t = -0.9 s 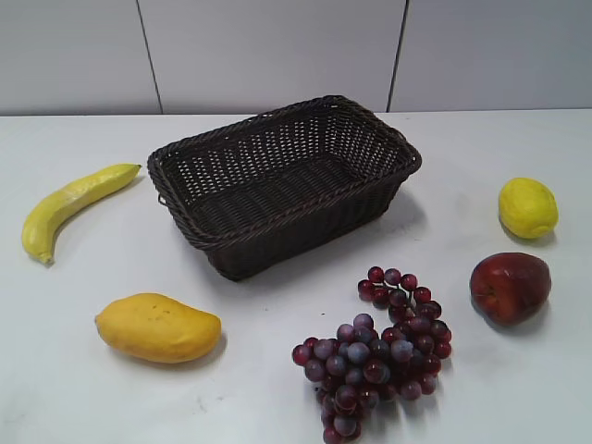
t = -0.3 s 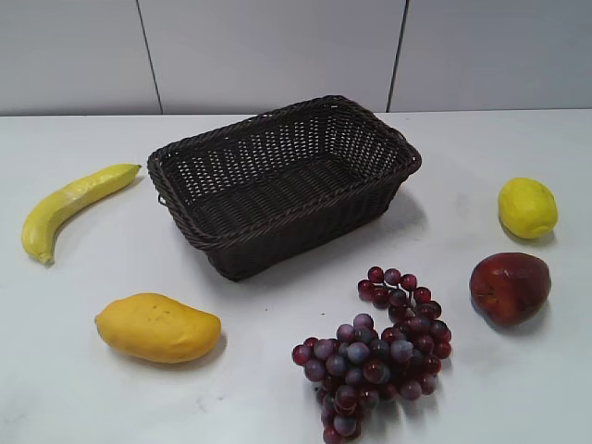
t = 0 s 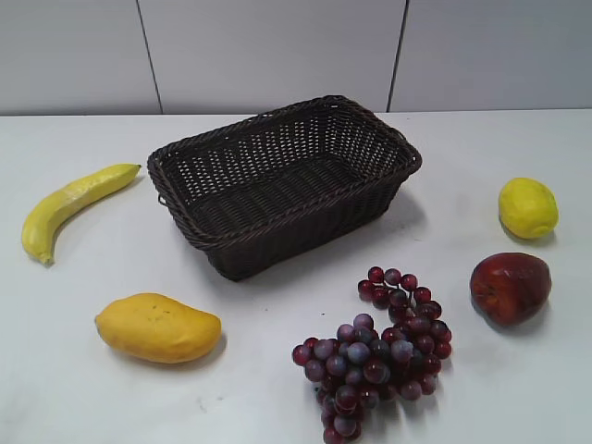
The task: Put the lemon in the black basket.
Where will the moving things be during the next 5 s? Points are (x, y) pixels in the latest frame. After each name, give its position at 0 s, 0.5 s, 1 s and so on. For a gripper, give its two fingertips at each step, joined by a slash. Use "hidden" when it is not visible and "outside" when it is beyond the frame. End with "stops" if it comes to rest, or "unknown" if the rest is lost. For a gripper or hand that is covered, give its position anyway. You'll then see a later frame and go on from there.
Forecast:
yellow lemon: (528, 208) (528, 208) (528, 208) (534, 209) (536, 189) (444, 95) (307, 111) (258, 168) (251, 197) stops
robot's right gripper: outside outside (525, 190)/(578, 185) (507, 206)/(555, 201) (507, 211)/(551, 207) (426, 78)/(469, 73) (264, 105)/(303, 93) (245, 182)/(282, 166) (283, 139)/(323, 117) (453, 73)/(501, 63) (551, 187)/outside

